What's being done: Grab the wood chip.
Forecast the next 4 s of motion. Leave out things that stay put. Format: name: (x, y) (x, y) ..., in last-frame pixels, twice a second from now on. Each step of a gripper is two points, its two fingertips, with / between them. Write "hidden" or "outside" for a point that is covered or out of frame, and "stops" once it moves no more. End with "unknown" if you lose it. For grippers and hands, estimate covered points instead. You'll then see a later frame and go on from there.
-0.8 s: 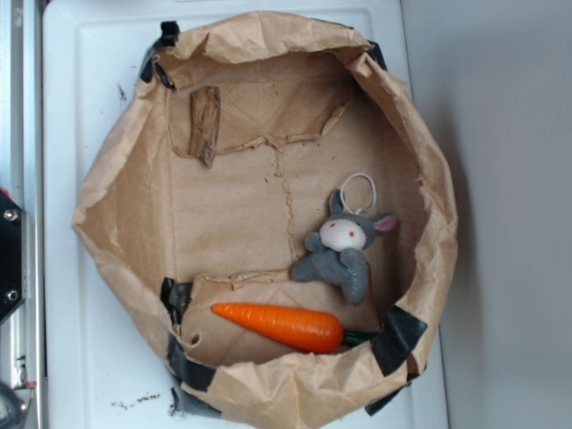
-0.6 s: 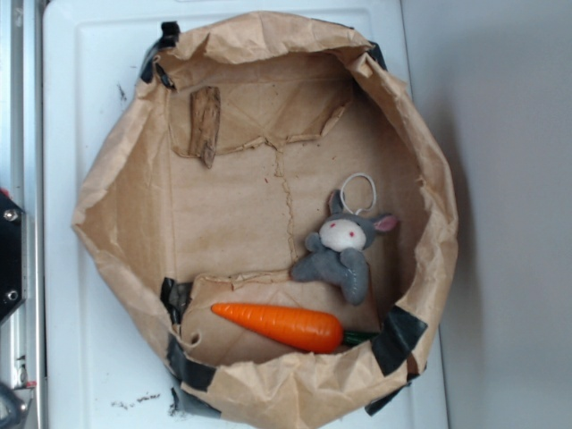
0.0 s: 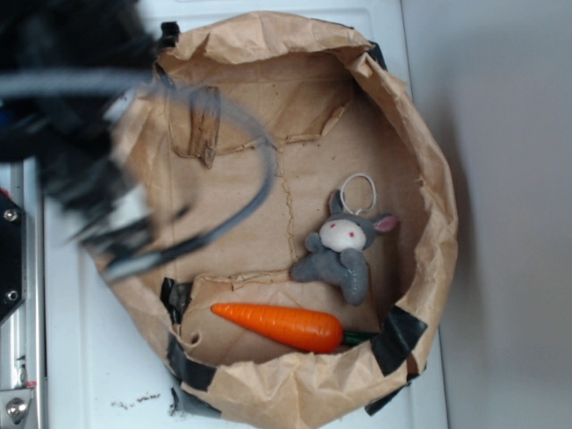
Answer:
black robot gripper: (76, 219)/(121, 192) (150, 144)/(197, 125) (204, 150)/(256, 165) (213, 161)/(270, 187) (200, 134)/(259, 157) (192, 117)/(251, 140) (190, 115)/(244, 137) (196, 118)/(236, 135) (202, 122)/(229, 134)

